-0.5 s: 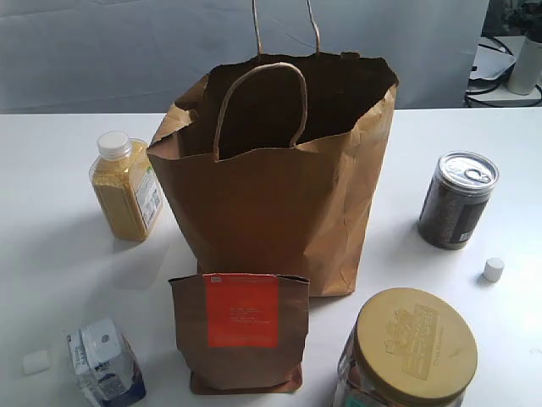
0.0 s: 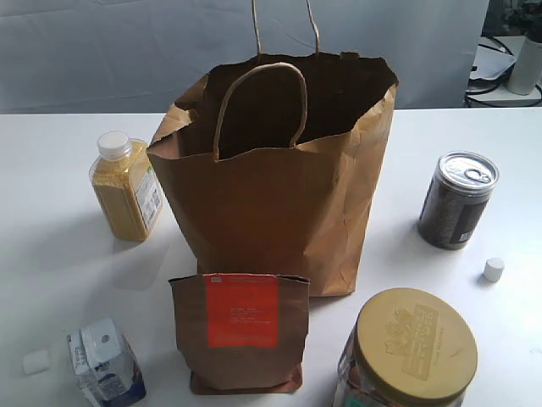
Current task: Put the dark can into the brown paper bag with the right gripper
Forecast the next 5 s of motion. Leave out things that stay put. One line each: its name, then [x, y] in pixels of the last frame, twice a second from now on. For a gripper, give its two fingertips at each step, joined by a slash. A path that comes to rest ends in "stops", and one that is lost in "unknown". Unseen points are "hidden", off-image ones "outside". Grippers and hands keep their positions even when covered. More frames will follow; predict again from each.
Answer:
dark can with silver pull-tab lid: [457, 200] [457, 200] [457, 200] [457, 200] [458, 201] [464, 175] [487, 39] [336, 27] [271, 108] [265, 134] hidden
robot's right gripper: outside outside [498, 129]/outside [439, 169]/[528, 161] [427, 193]/[504, 180] [439, 187]/[498, 178] outside outside [236, 73]/[297, 59] [215, 94]/[290, 78] outside

